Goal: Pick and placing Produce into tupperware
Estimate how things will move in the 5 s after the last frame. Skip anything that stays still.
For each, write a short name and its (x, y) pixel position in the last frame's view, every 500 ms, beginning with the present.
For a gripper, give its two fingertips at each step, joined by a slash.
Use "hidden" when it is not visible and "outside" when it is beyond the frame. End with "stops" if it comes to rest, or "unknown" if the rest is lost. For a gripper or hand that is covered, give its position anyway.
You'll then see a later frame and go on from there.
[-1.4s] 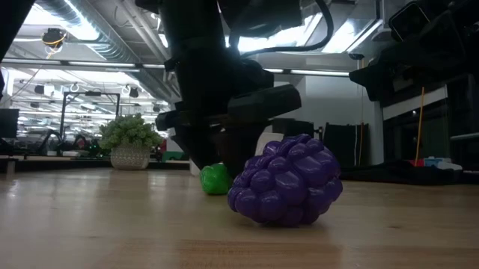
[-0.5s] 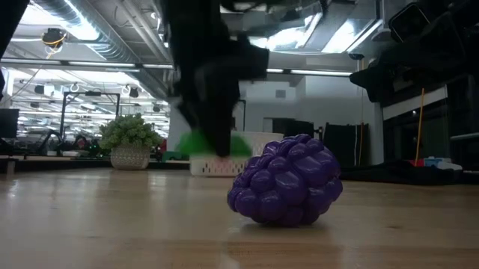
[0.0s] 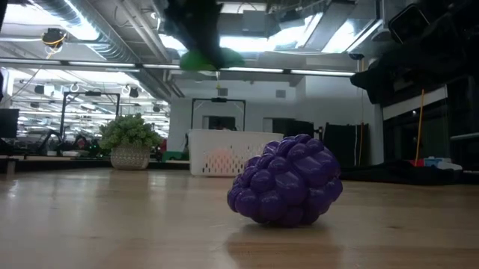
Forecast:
green toy vegetable: (212, 60) (213, 65) (214, 70) (214, 82) (213, 93) (212, 92) (215, 96) (221, 122) (222, 143) hidden hidden
robot's left gripper: (215, 70)/(219, 69) (215, 78)/(217, 72) (223, 75)/(221, 69) (224, 87)/(225, 82) (216, 96)/(220, 94) (218, 96)/(221, 94) (218, 99)/(220, 98) (223, 130)/(225, 130) (218, 142)/(220, 144) (218, 142)/(221, 144) (229, 111)/(231, 112)
robot's right gripper: (384, 59)/(351, 80) (393, 58)/(356, 80) (376, 50)/(346, 70) (359, 59)/(339, 76) (335, 63)/(328, 73) (331, 67)/(327, 77) (331, 69)/(327, 79) (331, 70)/(327, 79) stops

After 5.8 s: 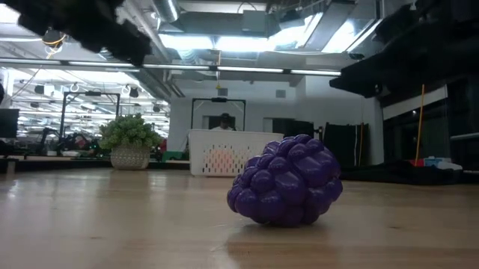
robot's left gripper: (151, 51)/(142, 45) (122, 62)/(112, 58) (119, 62)/(113, 60) (114, 68)/(112, 67) (113, 70)/(111, 69) (116, 71)/(108, 68) (118, 72)/(106, 67) (119, 72)/(104, 66) (121, 73)/(103, 66) (125, 78)/(113, 73) (123, 79)/(114, 76)
robot's right gripper: (339, 74)/(328, 84) (350, 72)/(323, 86) (332, 78)/(292, 95) (297, 54)/(257, 88) (296, 50)/(255, 86) (310, 113)/(253, 130) (321, 186)/(261, 180) (324, 194)/(265, 186) (311, 212)/(250, 191) (309, 226)/(253, 202) (296, 220)/(256, 203)

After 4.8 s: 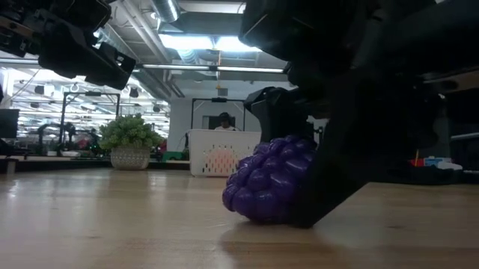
purple toy grapes: (278, 181) (276, 180) (272, 179) (272, 181) (268, 179) (264, 178) (256, 159) (244, 115) (243, 70) (262, 47) (295, 30)
robot's right gripper: (300, 222)/(256, 203) (300, 222)/(252, 200) (294, 215)/(241, 191) (297, 225)/(238, 200) (296, 215)/(237, 192) (288, 211)/(240, 193) (279, 207)/(242, 193) (254, 135)/(232, 134) (241, 59)/(233, 66) (257, 64)/(255, 69) (284, 27)/(281, 39)

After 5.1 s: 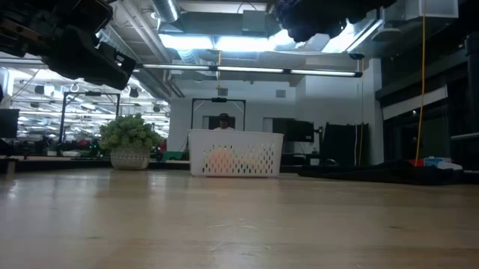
purple toy grapes: (301, 19) (305, 57) (300, 67) (275, 81) (260, 93) (258, 99) (253, 103) (254, 120) (251, 137) (254, 152) (254, 152)
robot's left gripper: (125, 80)/(122, 79) (138, 83)/(132, 81) (145, 87)/(138, 85) (149, 89)/(142, 87) (148, 89)/(145, 88) (147, 89)/(146, 88) (147, 89)/(146, 89) (148, 89)/(144, 89) (149, 90)/(143, 89) (150, 90)/(142, 89) (160, 70)/(156, 68)
robot's right gripper: (290, 17)/(287, 30) (291, 52)/(296, 60) (287, 65)/(293, 72) (262, 83)/(270, 88) (244, 92)/(253, 95) (250, 104)/(258, 107) (249, 101)/(256, 105) (246, 122)/(252, 125) (243, 130)/(251, 133) (241, 129)/(250, 132) (239, 123)/(248, 127)

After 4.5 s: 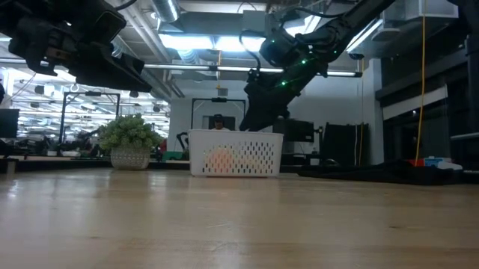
robot's left gripper: (150, 90)/(142, 89) (160, 70)/(156, 68) (150, 34)/(148, 33) (137, 50)/(137, 50) (137, 68)/(136, 68) stops
robot's right gripper: (241, 129)/(250, 132) (239, 123)/(248, 127) (219, 107)/(225, 112) (205, 55)/(209, 65) (195, 24)/(200, 37) (210, 48)/(216, 59) (233, 40)/(233, 54) outside/(335, 13) outside/(380, 19) (419, 8)/(389, 25) (403, 48)/(378, 58)

